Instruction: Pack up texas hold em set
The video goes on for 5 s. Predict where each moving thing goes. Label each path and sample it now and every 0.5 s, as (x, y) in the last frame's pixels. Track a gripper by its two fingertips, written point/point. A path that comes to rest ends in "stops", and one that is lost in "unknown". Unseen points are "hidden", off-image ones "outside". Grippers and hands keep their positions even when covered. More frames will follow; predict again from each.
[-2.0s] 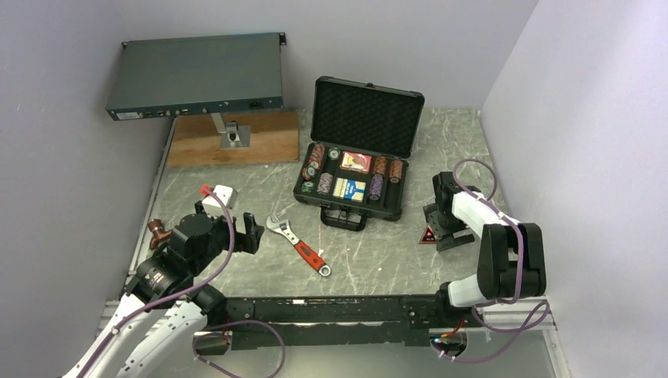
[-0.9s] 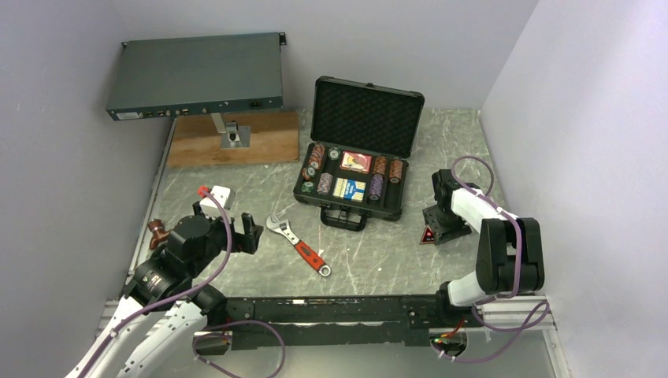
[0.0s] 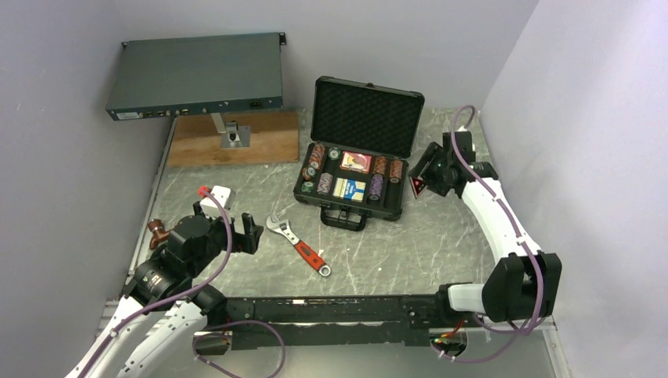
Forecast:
red and black triangular token: (417, 186) (368, 167) (350, 167) (348, 174) (350, 182) (351, 189) stops
robot's left gripper: (233, 218)/(263, 226) (231, 218)/(262, 225) (227, 218)/(259, 223) (227, 218)/(258, 223) (226, 218)/(258, 223) (226, 218)/(258, 223) (226, 218)/(258, 223) (251, 205)/(281, 213) (278, 181)/(301, 191) (274, 182)/(296, 187) (265, 197)/(288, 202)
robot's right gripper: (410, 174)/(425, 185) (360, 157)/(377, 162) (335, 155)/(353, 158) (344, 189)/(362, 191) (339, 187)/(357, 184) (338, 190)/(354, 182) (331, 183)/(356, 169) (345, 118)/(373, 122) (365, 122)/(388, 130) (389, 78)/(417, 88) (402, 64)/(424, 75)

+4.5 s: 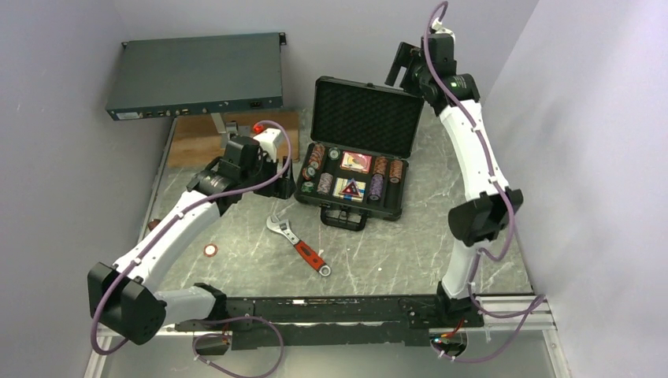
black poker case: (358, 152) (358, 152) (358, 152) (358, 153) (357, 157) (352, 176) stops
robot's left gripper: (274, 182)/(296, 188) (265, 196)/(288, 202) (260, 202)/(284, 207) (261, 204)/(284, 209) (262, 203)/(286, 210) (261, 203)/(285, 210) (260, 206)/(284, 213) (265, 210)/(288, 218) (275, 218)/(295, 222) (288, 234)/(303, 227) (330, 234)/(339, 226)
robot's right gripper: (389, 78)/(417, 88) (402, 65)/(424, 75) (417, 57)/(432, 69) (404, 78)/(414, 90) (392, 83)/(403, 92) (371, 120)/(384, 127) (371, 153)/(386, 159) (352, 164)/(369, 166) (357, 182)/(375, 185) (377, 174)/(399, 180) (402, 198)/(424, 206)

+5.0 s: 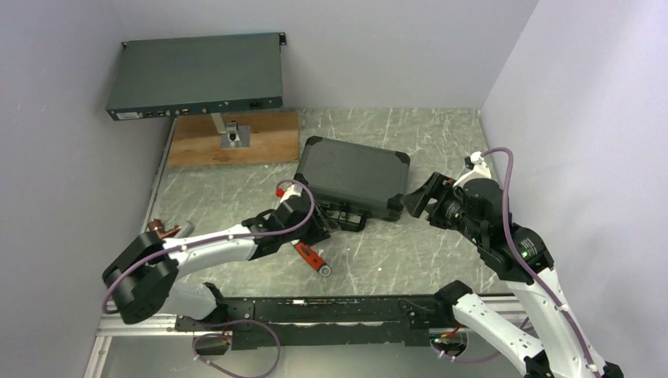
robot's left gripper: (329, 234)/(339, 227) (341, 229)/(347, 223) (331, 230)/(337, 223) (334, 227)/(339, 222) (337, 224)/(341, 219) (340, 223)/(343, 218) (342, 222)/(342, 222) (342, 216)/(342, 216) (342, 213)/(342, 213) (340, 208)/(340, 208) (356, 179)/(356, 179)

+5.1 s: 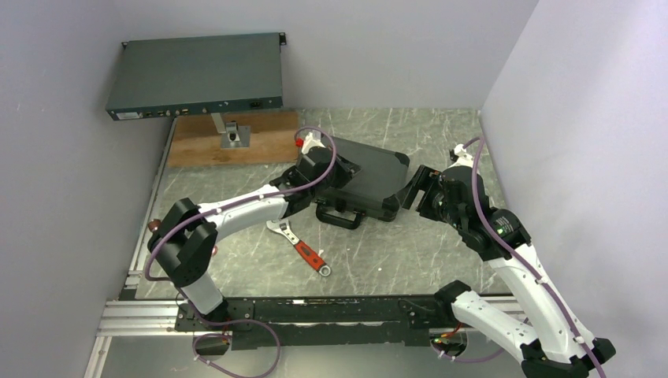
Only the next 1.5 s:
robot's left gripper: (361, 167)/(361, 167) (354, 168)/(359, 163) (298, 186)/(322, 175) (225, 212)/(254, 201)

